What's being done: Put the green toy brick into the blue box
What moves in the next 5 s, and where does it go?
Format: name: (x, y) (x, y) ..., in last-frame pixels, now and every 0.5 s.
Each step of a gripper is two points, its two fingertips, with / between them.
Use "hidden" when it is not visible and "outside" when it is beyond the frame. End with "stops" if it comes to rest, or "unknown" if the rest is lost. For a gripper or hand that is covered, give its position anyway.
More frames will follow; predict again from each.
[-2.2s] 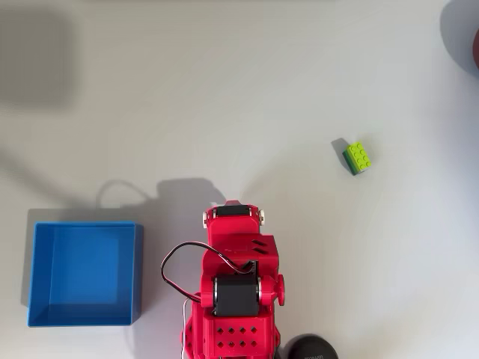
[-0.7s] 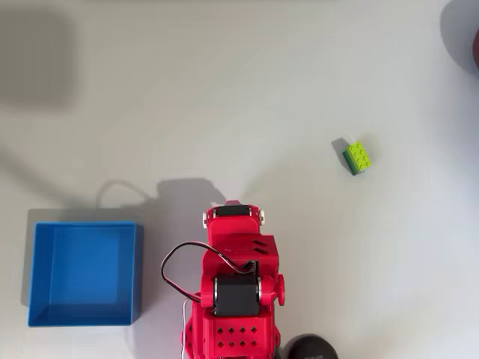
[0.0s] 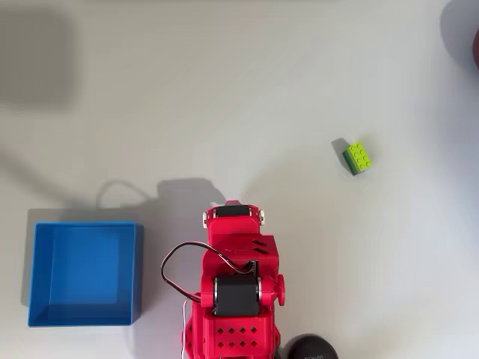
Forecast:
red robot gripper: (233, 205)/(233, 200) (233, 205)/(233, 200) (233, 205)/(233, 200) (233, 205)/(233, 200) (233, 205)/(233, 200) (233, 205)/(233, 200) (233, 203)/(233, 198) (238, 195)/(238, 187) (268, 186)/(271, 167) (312, 181)/(326, 144) (342, 171)/(360, 140)

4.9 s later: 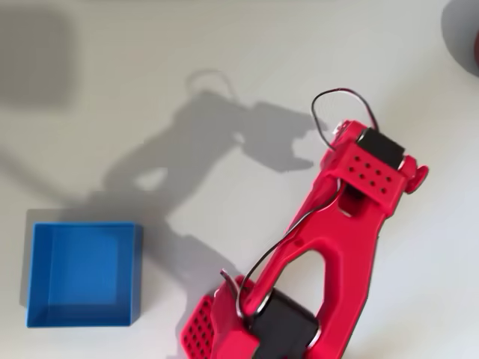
green toy brick: hidden hidden (358, 159) (343, 154) hidden hidden hidden hidden hidden hidden (107, 247)
red robot gripper: (341, 172)/(359, 139) (347, 169)/(363, 145) (352, 165)/(367, 152) (338, 160)/(351, 146) (275, 132)/(279, 114) (219, 174)/(217, 160) (163, 216)/(154, 205) (107, 258)/(91, 251) (149, 230)/(139, 222) (191, 201)/(186, 194) (218, 181)/(217, 174)

